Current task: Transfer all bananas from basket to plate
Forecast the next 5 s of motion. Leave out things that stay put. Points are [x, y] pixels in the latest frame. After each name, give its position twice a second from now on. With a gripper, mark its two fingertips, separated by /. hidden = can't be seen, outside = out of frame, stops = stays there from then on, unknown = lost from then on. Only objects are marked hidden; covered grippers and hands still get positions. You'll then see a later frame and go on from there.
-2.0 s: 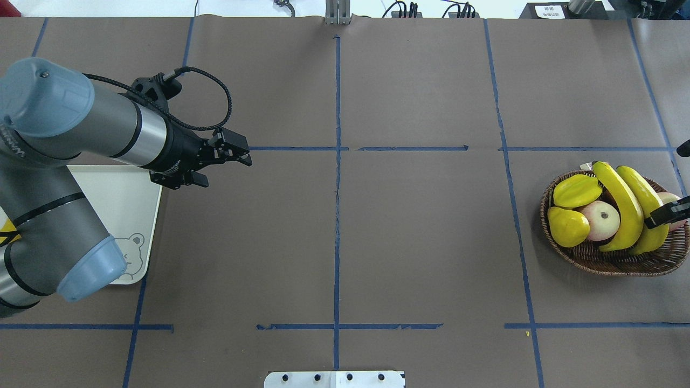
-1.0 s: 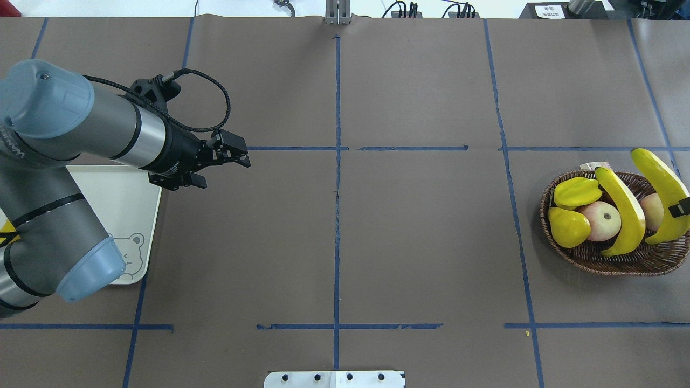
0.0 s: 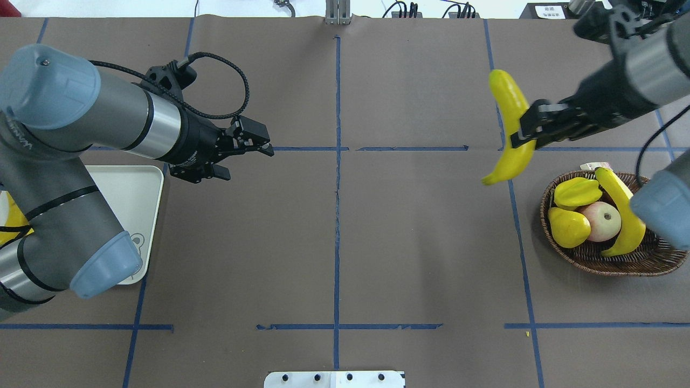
yellow banana: [513, 127] [429, 163] [346, 198] [340, 211] [339, 213] [338, 213] [280, 211] [214, 208] [148, 206] [117, 206] [98, 207]
robot's left gripper: [230, 174]/[269, 152] [261, 167]/[297, 140] [287, 174]/[324, 148] [312, 184]/[350, 159] [324, 196]/[359, 174] [339, 200]/[355, 190] [334, 197]/[351, 188] [264, 185]/[281, 178] [155, 192]/[172, 187] [96, 201]/[114, 197] [81, 202]/[100, 198]
robot's right gripper: [513, 144]/[531, 145] [392, 191]/[412, 193] [342, 221]/[363, 221] [334, 226]/[355, 226] [333, 227]/[355, 226] [329, 225]/[359, 225] [321, 222]/[373, 224] [347, 200]/[398, 204] [369, 193]/[419, 199] stops

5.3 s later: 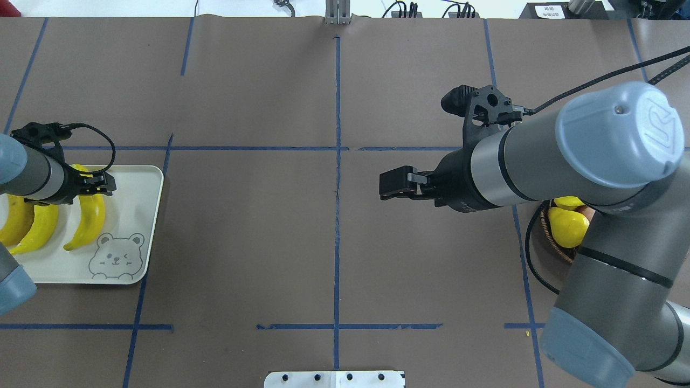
yellow banana: hidden [624, 211] [624, 211] [624, 211] [624, 211] [624, 211] [624, 211] [624, 211] [632, 207] [650, 191] [597, 156]
robot's left gripper: [74, 199]/[108, 192] [88, 189]/[133, 184] [169, 192]/[211, 180] [202, 201]/[243, 188] [210, 204]/[252, 191] [213, 206]/[255, 193] stops
robot's right gripper: [385, 194]/[434, 200] [436, 201]/[484, 205] [520, 218]/[568, 213] [591, 214]/[632, 208] [643, 214]/[675, 212] [640, 223]/[674, 222] [627, 231]/[660, 228] [618, 227]/[648, 225] [621, 226]/[638, 225] [648, 205]/[660, 206] [607, 169]/[618, 169]

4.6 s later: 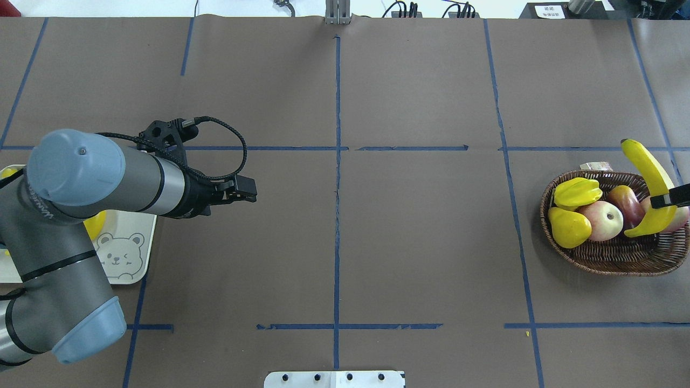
yellow banana: [652, 189] [590, 152] [466, 162] [369, 180] [342, 198] [333, 209] [331, 213] [330, 214] [329, 214] [327, 213] [269, 202]
robot's left gripper: [211, 209]/[252, 197] [215, 208]/[256, 196] [245, 199]/[285, 183] [290, 190]/[328, 168] [306, 184]/[344, 162] [308, 182]/[344, 160] [314, 189]/[349, 168] [321, 195]/[352, 177] [333, 196]/[345, 189] [330, 194]/[343, 187] [270, 182]/[283, 177]
robot's right gripper: [650, 202]/[662, 203] [594, 164]/[604, 164] [447, 166]/[460, 167] [357, 200]/[371, 200] [332, 221]/[348, 220] [326, 228]/[342, 227] [324, 233]/[340, 232] [323, 235]/[339, 234] [322, 235]/[347, 233] [321, 235]/[360, 232] [346, 226]/[391, 225]

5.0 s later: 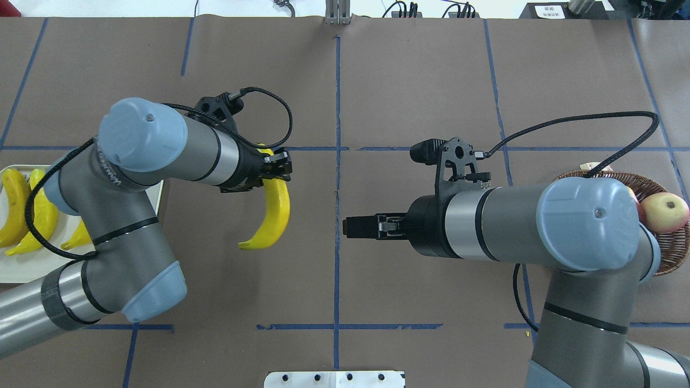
yellow banana: [272, 202] [160, 205] [137, 209] [128, 212] [119, 216] stops
robot's left gripper: [273, 183]/[286, 177] [163, 188]/[178, 185] [117, 193]/[132, 190] [113, 196]/[129, 194] [96, 185]/[142, 178] [50, 148]/[98, 147] outside outside outside outside outside
robot's right gripper: [345, 227]/[390, 226] [369, 209]/[415, 210] [377, 206]/[422, 208] [378, 205]/[423, 207] [414, 184]/[459, 186] [525, 163]/[569, 153] [662, 133]/outside outside outside outside outside

